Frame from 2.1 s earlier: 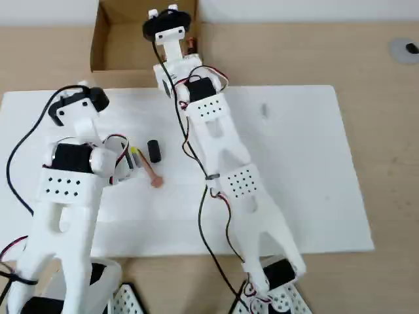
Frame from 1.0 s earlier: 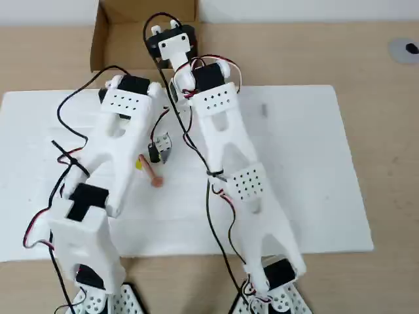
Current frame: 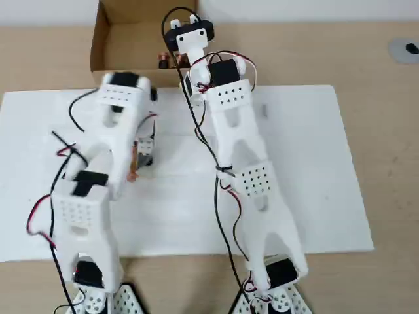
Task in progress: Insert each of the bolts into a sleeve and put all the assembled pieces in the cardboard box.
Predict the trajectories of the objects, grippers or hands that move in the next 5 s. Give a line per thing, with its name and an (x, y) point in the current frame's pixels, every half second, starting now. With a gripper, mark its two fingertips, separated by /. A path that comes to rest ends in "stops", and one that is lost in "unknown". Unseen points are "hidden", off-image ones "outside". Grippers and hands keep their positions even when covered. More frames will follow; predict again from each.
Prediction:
copper bolt: (134, 163) (122, 151) (107, 152) (106, 161) (105, 158) (104, 157) (104, 157) (104, 157) (104, 157) (104, 159) (101, 165)
left gripper: (128, 166)/(139, 167) (114, 147)/(122, 157) (92, 153)/(97, 166) (94, 160)/(101, 173) (94, 152)/(106, 165) (99, 137)/(116, 149) (96, 139)/(109, 138) (85, 156)/(89, 135) (85, 164)/(86, 141) (87, 165)/(87, 144) (90, 167)/(91, 158)
right gripper: (191, 79)/(208, 75) (192, 79)/(210, 74) (197, 70)/(216, 65) (200, 57)/(221, 53) (201, 57)/(222, 53) (207, 54)/(228, 50) (215, 52)/(236, 49) (221, 51)/(242, 48) stops

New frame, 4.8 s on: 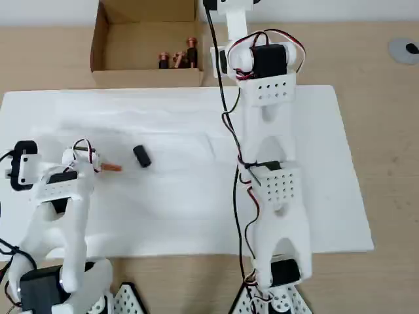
copper bolt: (103, 166) (98, 164) (68, 120) (50, 161) (35, 194) (35, 194) (38, 197) stops
left gripper: (92, 168)/(92, 159) (86, 165)/(88, 156) (57, 111)/(67, 105) (35, 154)/(47, 146) (17, 188)/(31, 178) (18, 189)/(31, 179) (20, 193)/(35, 182) stops
right gripper: (221, 51)/(242, 48) (225, 51)/(246, 48) (225, 51)/(246, 48) (187, 98)/(209, 90) (152, 139)/(175, 127) (138, 155)/(160, 143) (139, 157)/(158, 146) (140, 158)/(158, 147) (142, 158)/(156, 149) (140, 150)/(152, 143) (135, 130)/(146, 123)

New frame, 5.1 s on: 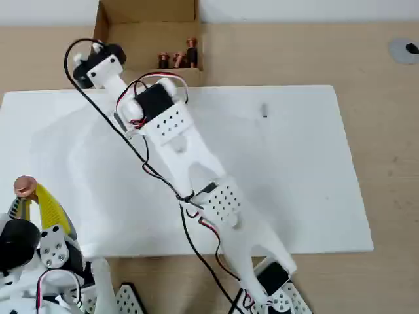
copper bolt: (39, 198) (39, 198) (25, 186) (24, 135) (72, 116) (108, 119) (120, 130) (142, 139) (149, 141) (149, 138) (149, 138)
black sleeve: hidden (126, 77) (155, 65) (190, 124) (189, 144) (170, 162) (158, 169) stops
left gripper: (22, 194)/(36, 183) (22, 194)/(36, 183) (8, 185)/(22, 172) (8, 137)/(22, 124) (55, 113)/(71, 101) (92, 111)/(109, 102) (106, 121)/(122, 113) (130, 125)/(145, 122) (137, 130)/(154, 127) (137, 125)/(154, 122) (136, 125)/(154, 122)
right gripper: (134, 126)/(145, 119) (123, 82)/(134, 73) (143, 68)/(161, 58) (179, 128)/(198, 118) (179, 149)/(197, 140) (161, 167)/(177, 154) (149, 173)/(164, 157) (149, 173)/(164, 157) (152, 175)/(166, 158) stops

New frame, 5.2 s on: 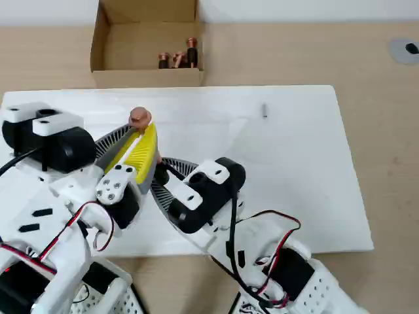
copper bolt: (149, 139) (147, 141) (143, 144) (143, 144) (141, 147) (139, 148) (139, 150) (138, 152) (139, 155) (141, 158) (141, 159)
left gripper: (136, 126)/(154, 122) (134, 130)/(152, 126) (130, 135)/(148, 132) (130, 135)/(148, 132) (128, 141)/(146, 137) (126, 145)/(145, 140) (126, 146)/(145, 142) (125, 150)/(144, 146) (126, 155)/(145, 151) (128, 159)/(147, 155) (128, 158)/(146, 155)

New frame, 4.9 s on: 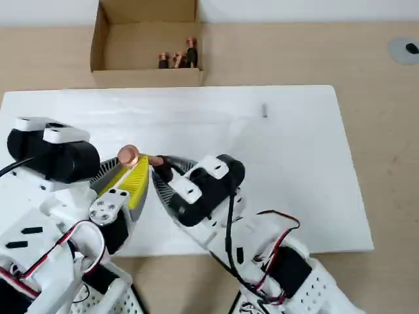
copper bolt: (141, 158) (140, 160) (142, 164) (151, 173) (162, 151) (168, 86) (168, 48) (160, 53) (157, 54) (154, 61) (154, 61)
black sleeve: (162, 169) (153, 183) (153, 182) (157, 179) (161, 177) hidden hidden hidden (162, 57) (159, 62) (159, 62)
left gripper: (128, 159)/(147, 156) (129, 155)/(145, 154) (131, 158)/(150, 158) (132, 167)/(156, 167) (116, 175)/(140, 173) (79, 183)/(105, 179) (50, 184)/(77, 178) (41, 179)/(70, 172) (43, 179)/(72, 173) (52, 183)/(79, 178) (64, 193)/(88, 187)
right gripper: (153, 173)/(167, 157) (143, 186)/(156, 169) (145, 185)/(158, 168) (149, 182)/(163, 164) (155, 154)/(168, 138) (162, 89)/(174, 80) (163, 52)/(174, 46) (158, 56)/(174, 45) (164, 49)/(197, 23) (214, 43)/(252, 27) (260, 98)/(298, 87)

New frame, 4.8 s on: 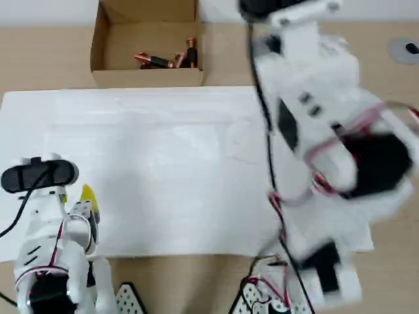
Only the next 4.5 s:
left gripper: (62, 190)/(86, 184) (69, 199)/(92, 192) (73, 204)/(95, 194) (79, 209)/(100, 199) stops
right gripper: (259, 46)/(303, 33) (263, 177)/(290, 168) (253, 196)/(277, 188) (250, 202)/(273, 194) stops

